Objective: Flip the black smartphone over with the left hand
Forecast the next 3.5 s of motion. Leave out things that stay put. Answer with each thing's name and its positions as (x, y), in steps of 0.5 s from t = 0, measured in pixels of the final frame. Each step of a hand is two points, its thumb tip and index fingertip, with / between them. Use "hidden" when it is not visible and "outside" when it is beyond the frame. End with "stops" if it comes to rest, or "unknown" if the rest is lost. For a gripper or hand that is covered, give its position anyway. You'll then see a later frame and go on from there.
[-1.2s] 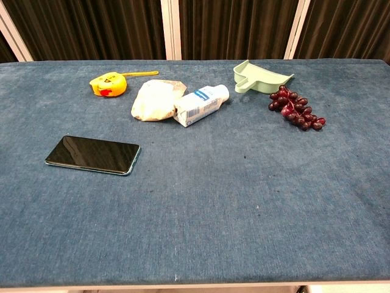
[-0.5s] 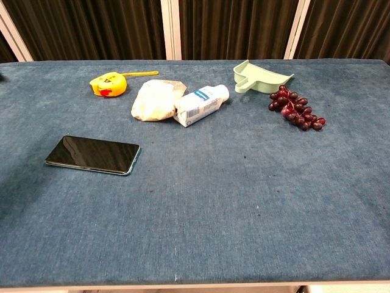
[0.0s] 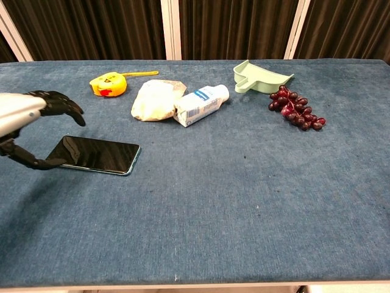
black smartphone with light blue back: (94, 155) (94, 155) (94, 154) (94, 151) (86, 154) (86, 153) (89, 156) (91, 159)
five-fingered robot hand: (66, 161)/(83, 125) (80, 170)/(97, 136) (89, 172)/(103, 140) (90, 166)/(107, 141) (82, 158)/(101, 136) (83, 153)/(103, 133) outside outside

